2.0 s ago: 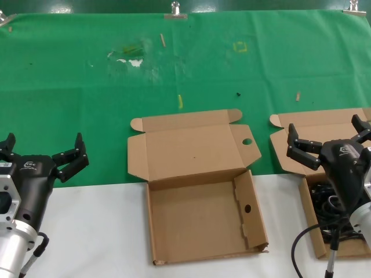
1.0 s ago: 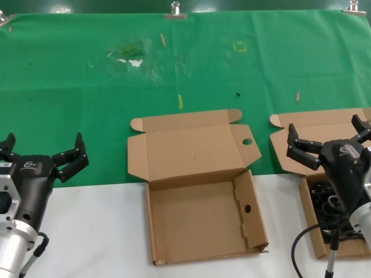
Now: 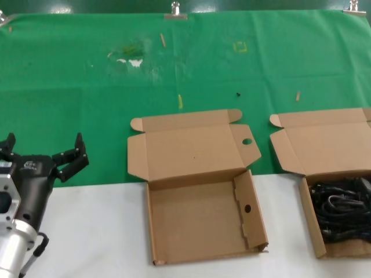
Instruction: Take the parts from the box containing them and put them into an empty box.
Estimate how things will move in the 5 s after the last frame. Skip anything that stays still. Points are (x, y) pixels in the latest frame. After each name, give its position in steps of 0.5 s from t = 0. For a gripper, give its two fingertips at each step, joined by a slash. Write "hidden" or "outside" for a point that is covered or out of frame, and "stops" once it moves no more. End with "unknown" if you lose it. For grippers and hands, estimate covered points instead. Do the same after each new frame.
coiled black power cable: (358, 204) (358, 204) (358, 204) (358, 204) (358, 204) (358, 204) (359, 203) (357, 197) (338, 201) (294, 207) (222, 212)
robot's right gripper: (362, 182)/outside outside (362, 219)/outside outside (366, 224)/outside (362, 220)/(370, 175) (362, 219)/(370, 187) (360, 208)/(363, 195) (362, 203)/(364, 195) (262, 225)/(264, 216) (188, 219)/(190, 210)

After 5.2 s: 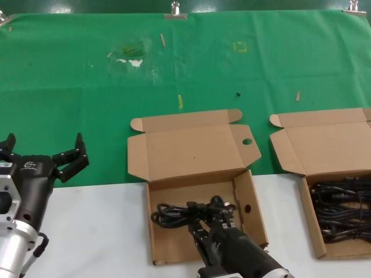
coiled black power cable: (193, 214) (164, 222) stops
robot's right gripper: (187, 219)/(189, 209) (187, 221)/(191, 205) (191, 200)/(208, 165) (203, 171)/(242, 129) (225, 145)/(279, 110) (255, 128)/(315, 105) (288, 123)/(350, 114) (292, 124)/(354, 115) stops

